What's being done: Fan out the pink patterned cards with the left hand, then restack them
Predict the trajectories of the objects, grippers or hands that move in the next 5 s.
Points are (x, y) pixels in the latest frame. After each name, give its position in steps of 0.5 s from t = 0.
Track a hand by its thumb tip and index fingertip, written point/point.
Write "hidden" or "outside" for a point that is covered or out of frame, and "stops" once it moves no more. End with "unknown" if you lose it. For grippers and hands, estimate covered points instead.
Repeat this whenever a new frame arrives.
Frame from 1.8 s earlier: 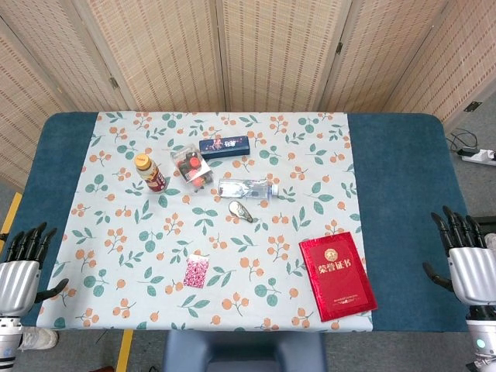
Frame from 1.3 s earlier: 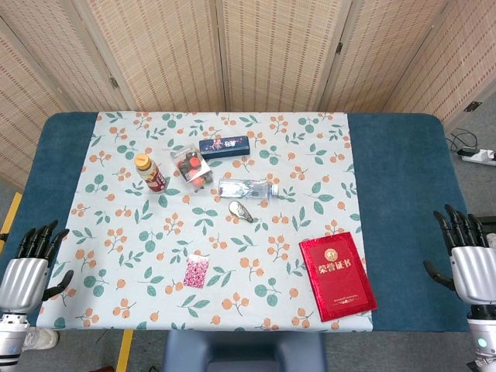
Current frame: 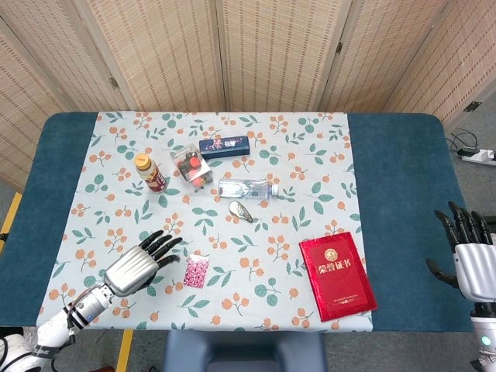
pink patterned card: (196, 271) (196, 271) (196, 271) (196, 271) (192, 270) (178, 268) (160, 269) (146, 270) stops
pink patterned card: (196, 271) (196, 271) (196, 271) (196, 271) (193, 270) (181, 268) (169, 269) (164, 269) stops
pink patterned card: (196, 271) (196, 271) (196, 271) (196, 271) (193, 270) (185, 268) (181, 269) stops
left robot hand: (154, 274)/(179, 258) (169, 282)/(190, 267) (180, 284)/(198, 270) (188, 284)/(205, 270) (187, 282)/(203, 268) (171, 281)/(186, 265) (152, 282)/(167, 266) (137, 283)/(153, 265) (139, 283)/(155, 264) (150, 284)/(167, 267) (144, 284)/(160, 267)

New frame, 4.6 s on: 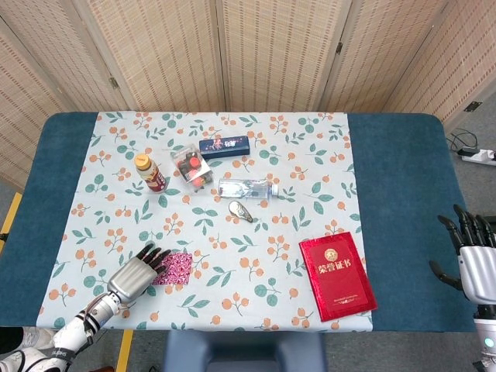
left robot hand: (150, 284)/(166, 267) (143, 284)/(159, 267) (133, 286)/(150, 267) (118, 288)/(135, 266) (122, 282)/(142, 256) (148, 281)/(167, 246) (167, 284)/(187, 248) (174, 284)/(192, 250) stops

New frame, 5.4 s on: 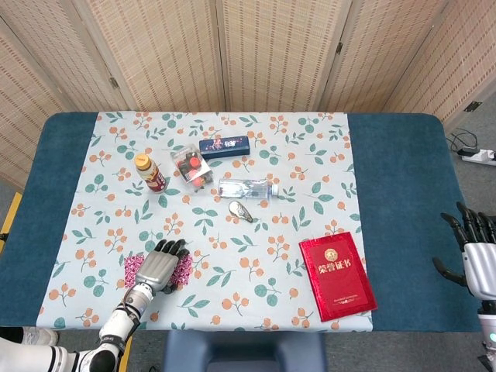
pink patterned card: (181, 269) (181, 265) (143, 259) (128, 270) (131, 270) (133, 271) (134, 271) (134, 271) hidden hidden hidden
left robot hand: (175, 285)/(188, 252) (177, 280)/(187, 249) (140, 274)/(147, 241) (126, 286)/(133, 253) (128, 287)/(136, 253) (130, 288)/(138, 253) (134, 288)/(144, 250) (144, 288)/(155, 248) (153, 288)/(163, 251) (154, 287)/(164, 252) (150, 285)/(158, 252)

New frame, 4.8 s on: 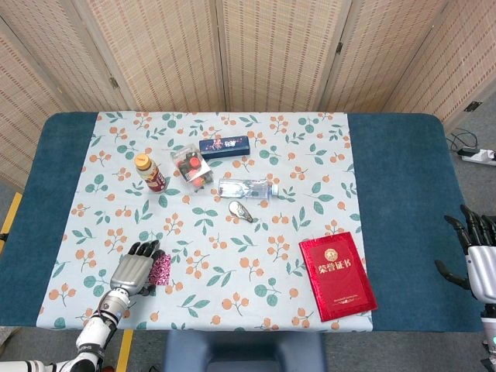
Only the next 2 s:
pink patterned card: (160, 270) (150, 268) (134, 270) stops
left robot hand: (154, 286)/(164, 253) (144, 283)/(150, 252) (126, 286)/(132, 253) (128, 287)/(133, 253) (129, 285)/(134, 245)

